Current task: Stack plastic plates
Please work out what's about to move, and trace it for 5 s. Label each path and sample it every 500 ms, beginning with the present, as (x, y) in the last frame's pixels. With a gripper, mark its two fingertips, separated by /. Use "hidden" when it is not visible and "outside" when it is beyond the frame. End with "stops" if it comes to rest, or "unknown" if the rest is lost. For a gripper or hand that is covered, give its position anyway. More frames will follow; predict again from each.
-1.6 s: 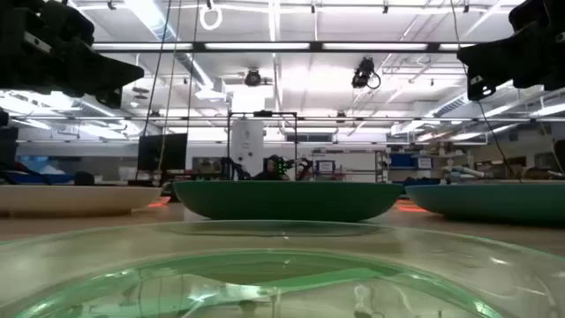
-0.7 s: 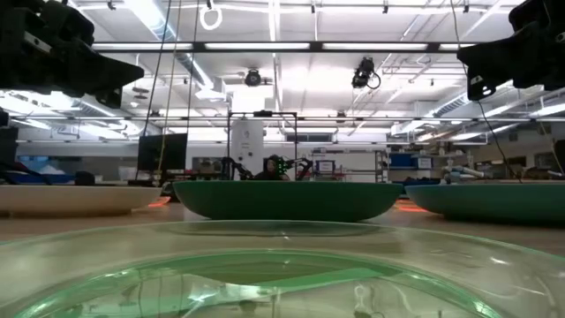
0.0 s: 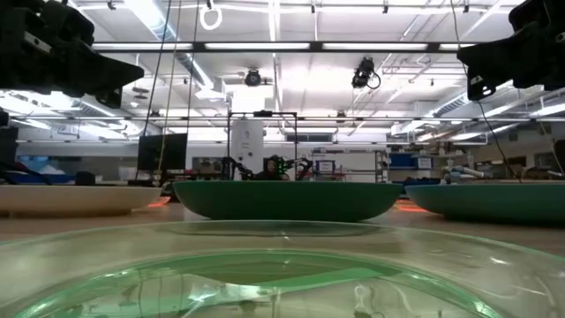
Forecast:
dark green plate: (288, 201) (288, 201) (288, 201) (288, 201) (288, 201) (288, 201) (288, 201) (288, 201) (285, 198) (283, 195) (283, 151)
robot's left gripper: (141, 73)/(141, 73) (141, 73)/(141, 73) (141, 73)/(141, 73) (142, 58)/(142, 57) outside outside (232, 8)/outside (220, 128)/(195, 127) (240, 194)/(224, 204) (232, 214)/(226, 218) (242, 128)/(241, 128)
robot's right gripper: (458, 55)/(456, 56) (458, 55)/(456, 56) (450, 50)/(449, 51) (447, 27)/(446, 28) (447, 27)/(447, 28) (435, 16)/(435, 16) (413, 15)/(413, 15) (403, 35)/(403, 36) (399, 38)/(399, 39) stops

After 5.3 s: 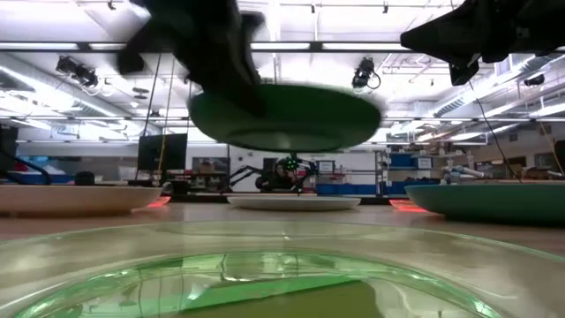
dark green plate: (285, 117) (288, 155) (296, 181) (297, 182) (299, 184) (298, 190) stops
teal plate: (508, 202) (508, 202) (508, 202) (508, 202) (508, 202) (508, 202) (508, 202) (508, 202) (508, 202) (506, 202) (492, 168)
robot's left gripper: (266, 117)/(265, 118) (299, 154)/(299, 155) (304, 182)/(304, 183) (306, 183)/(306, 184) (307, 182)/(307, 184) (300, 175)/(301, 181) (267, 127)/(265, 130) (228, 63)/(216, 60) (267, 51)/(258, 45) (266, 58)/(254, 53) (182, 59)/(161, 51)
robot's right gripper: (399, 42)/(399, 43) (395, 45)/(395, 46) (395, 46)/(395, 47) (395, 46)/(395, 47) (395, 46)/(395, 47) (395, 50)/(395, 51) (391, 30)/(391, 31) (526, 74)/(525, 75) (494, 123)/(497, 123) (494, 199)/(499, 193) (495, 166)/(495, 166)

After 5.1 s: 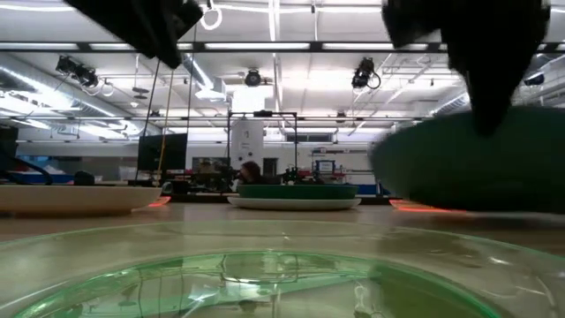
teal plate: (488, 160) (332, 106) (295, 170) (296, 193) (296, 200) (296, 200) (295, 200) (294, 200) (294, 187) (294, 174) (294, 166)
robot's left gripper: (176, 67)/(156, 59) (109, 20)/(75, 4) (134, 29)/(105, 15) (170, 61)/(148, 52) (196, 97)/(180, 93) (217, 130)/(177, 127) (238, 169)/(205, 176) (228, 218)/(207, 229) (210, 138)/(208, 139) (274, 108)/(274, 108) (295, 172)/(295, 173)
robot's right gripper: (482, 131)/(481, 131) (430, 113)/(426, 112) (394, 175)/(392, 174) (405, 193)/(395, 190) (448, 95)/(407, 93) (460, 21)/(414, 31) (417, 35)/(385, 42) (407, 39)/(378, 45) (411, 43)/(383, 48) (415, 36)/(393, 45) (408, 36)/(387, 45)

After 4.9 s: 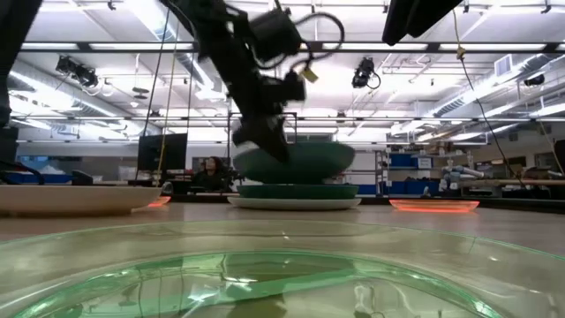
teal plate: (294, 163) (296, 176) (296, 182) (296, 187) stops
beige plate: (68, 200) (68, 200) (68, 200) (68, 200) (68, 200) (68, 200) (68, 200) (79, 199) (123, 169) (206, 152) (292, 159)
robot's left gripper: (290, 161)/(290, 162) (293, 180)/(293, 181) (290, 182)/(290, 185) (290, 163)/(289, 169) (212, 111)/(206, 105) (68, 104)/(63, 102) (82, 170)/(86, 176) (106, 203)/(107, 208) (112, 186)/(112, 187) (245, 120)/(245, 120) (302, 157)/(302, 158)
robot's right gripper: (410, 36)/(389, 45) (405, 36)/(385, 45) (405, 35)/(385, 44) (406, 35)/(385, 45) (406, 40)/(384, 48) (361, 60)/(344, 64) (350, 67)/(335, 71) (359, 61)/(344, 69) (410, 80)/(389, 84) (498, 79)/(475, 84) (505, 65)/(480, 71)

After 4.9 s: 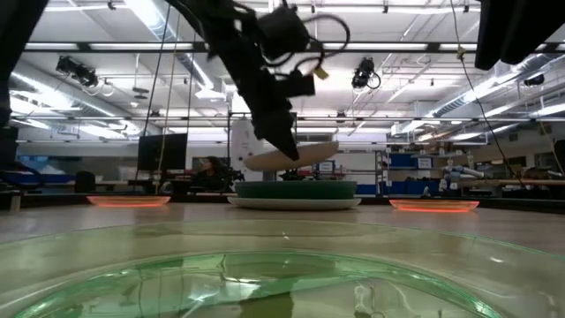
beige plate: (291, 156) (297, 176) hidden hidden hidden hidden hidden hidden hidden hidden hidden
opaque red-orange plate: hidden hidden hidden hidden hidden hidden hidden hidden hidden (385, 125) (307, 145)
robot's left gripper: (298, 156)/(298, 156) (303, 183)/(303, 184) (305, 180)/(306, 182) (304, 84)/(307, 81) outside outside outside outside outside (96, 58)/(95, 58) (136, 127)/(136, 127)
robot's right gripper: (508, 66)/(482, 72) (497, 64)/(472, 69) (490, 63)/(467, 68) (485, 40)/(463, 55) outside outside outside outside outside (370, 122)/(370, 122) (302, 158)/(302, 158)

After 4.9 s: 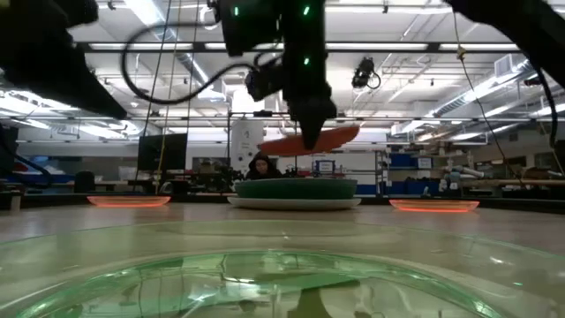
opaque red-orange plate: (309, 141) (302, 155) (295, 168) (296, 178) stops
transparent green plate: (274, 283) (274, 283) (274, 283) (274, 283) (274, 283) (274, 283) (274, 283) (274, 283) (269, 283) (242, 281) (206, 274)
robot's left gripper: (123, 116)/(123, 115) (176, 117)/(176, 116) (188, 126)/(188, 126) (193, 127)/(193, 126) (193, 126)/(193, 126) (195, 120)/(195, 120) (201, 82)/(201, 81) (150, 33)/(149, 33) outside outside outside
robot's right gripper: (309, 147)/(309, 147) (289, 155)/(289, 155) (292, 171)/(292, 171) (294, 180)/(294, 179) (292, 181)/(292, 179) (289, 159)/(289, 155) (281, 80)/(285, 87) (344, 123)/(353, 131) (390, 159)/(418, 172) (406, 261)/(443, 274) (360, 255)/(372, 259)

